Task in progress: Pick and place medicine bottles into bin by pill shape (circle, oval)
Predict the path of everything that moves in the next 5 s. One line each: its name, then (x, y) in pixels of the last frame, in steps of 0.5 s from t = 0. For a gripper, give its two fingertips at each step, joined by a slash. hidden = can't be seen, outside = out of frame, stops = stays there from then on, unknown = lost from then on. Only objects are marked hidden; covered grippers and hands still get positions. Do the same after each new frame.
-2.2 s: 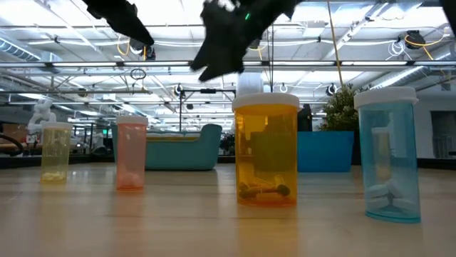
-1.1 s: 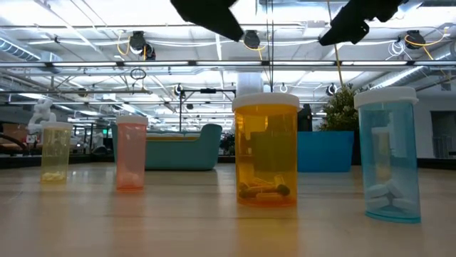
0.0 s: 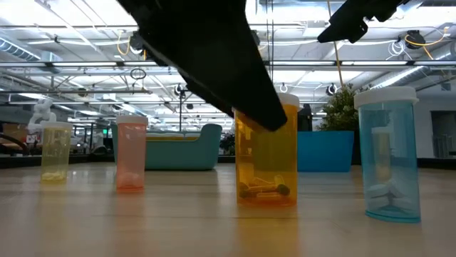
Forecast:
amber pill bottle: (266, 150) (266, 149) (230, 55) (194, 41) (194, 116) (195, 133) (191, 137) hidden hidden hidden hidden
robot's left gripper: (264, 129)/(279, 129) (268, 125)/(277, 125) (231, 49)/(234, 37) (197, 35)/(199, 35) (196, 103)/(201, 108) (196, 121)/(201, 126) (193, 125)/(198, 131) (193, 126)/(198, 132) (195, 115)/(201, 120) (167, 76)/(167, 72) (88, 44)/(46, 15)

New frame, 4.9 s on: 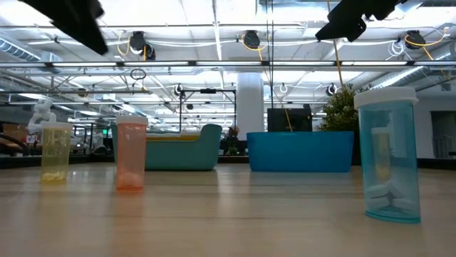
amber pill bottle: hidden hidden hidden hidden hidden hidden hidden hidden hidden (150, 49) (155, 67)
robot's left gripper: (107, 53)/(77, 31) (27, 22)/outside outside outside outside outside outside outside (51, 49)/outside (144, 42)/(122, 37) (170, 45)/(162, 43)

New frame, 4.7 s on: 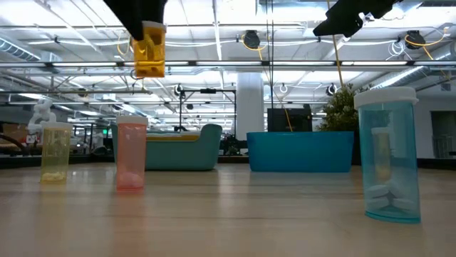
amber pill bottle: (150, 49) (158, 79) (164, 107) (160, 132) hidden hidden hidden hidden hidden hidden hidden
robot's left gripper: (159, 46)/(141, 43) (172, 52)/(166, 52) (165, 102)/(160, 105) (159, 125)/(155, 129) (161, 132)/(156, 138) (165, 93)/(163, 96) (150, 70)/(149, 70) (134, 65)/(129, 62) stops
robot's right gripper: (326, 16)/(315, 32) (326, 16)/(315, 32) (327, 16)/(315, 32) (327, 16)/(315, 32) (326, 16)/(315, 32) (314, 14)/(305, 33) (247, 23)/(248, 42) (159, 40)/(171, 55) (85, 74)/(110, 91) (55, 90)/(87, 105) (40, 106)/(75, 119)

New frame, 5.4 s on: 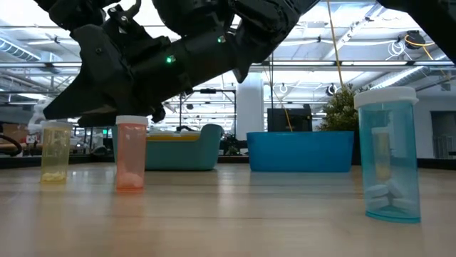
pale yellow pill bottle: (56, 152) (56, 152) (56, 152) (56, 152) (56, 152) (56, 152) (56, 147) (81, 108) (138, 49) (155, 42) (174, 34)
robot's left gripper: (134, 63)/(129, 60) (135, 62)/(129, 59) (110, 48)/(94, 33) (59, 70)/(9, 55) (83, 112)/(44, 114) (71, 138)/(43, 142) (73, 135)/(56, 137) (92, 92)/(76, 89) (159, 29)/(150, 23) (163, 31)/(155, 26) (168, 24)/(153, 17)
robot's right gripper: (47, 114)/(80, 124) (46, 116)/(75, 127) (46, 84)/(73, 99) (116, 42)/(126, 62) (165, 27)/(163, 53) (175, 21)/(171, 47) (168, 15)/(165, 43) (151, 37)/(158, 52) (138, 62)/(155, 72) (139, 59)/(151, 65) (160, 52)/(165, 56)

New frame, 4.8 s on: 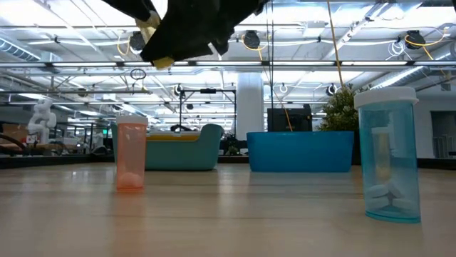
pale yellow pill bottle: (155, 41) (212, 21) (262, 2) (258, 14) (257, 22) (257, 21) (252, 45) (248, 61) (247, 64) (247, 65) (257, 71)
robot's left gripper: (161, 28)/(149, 21) (180, 13)/(172, 4) (221, 6)/outside (246, 16)/outside (259, 27)/(264, 15) (260, 23)/(263, 16) (256, 45)/(258, 41) (251, 61)/(254, 57) (249, 65)/(252, 62) (249, 66)/(252, 62) (222, 65)/(228, 54)
robot's right gripper: (145, 59)/(152, 63) (203, 42)/(206, 48) (249, 4)/(249, 14) (244, 22)/(245, 29) (243, 28)/(244, 36) (243, 27)/(244, 35) (268, 48)/(270, 66) (251, 30)/(253, 44) (246, 44)/(248, 54) (246, 46)/(248, 53) (254, 51)/(255, 57)

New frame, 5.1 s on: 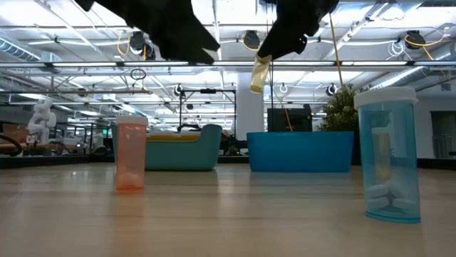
pale yellow pill bottle: (260, 73) (287, 105) hidden hidden hidden hidden hidden hidden hidden hidden hidden
robot's left gripper: (215, 62)/(220, 51) (208, 64)/(212, 53) (206, 59)/(209, 46) (210, 54)/(212, 41) (212, 51)/(215, 37) (212, 51)/(215, 37) (210, 54)/(213, 40) (210, 52)/(214, 38) stops
robot's right gripper: (259, 56)/(260, 62) (283, 92)/(284, 94) (303, 129)/(305, 129) (315, 135)/(318, 135) (317, 140)/(320, 141) (315, 130)/(319, 132) (326, 89)/(326, 98) (381, 72)/(366, 84) (387, 102)/(370, 108) (379, 125)/(364, 128) (383, 141)/(367, 143)

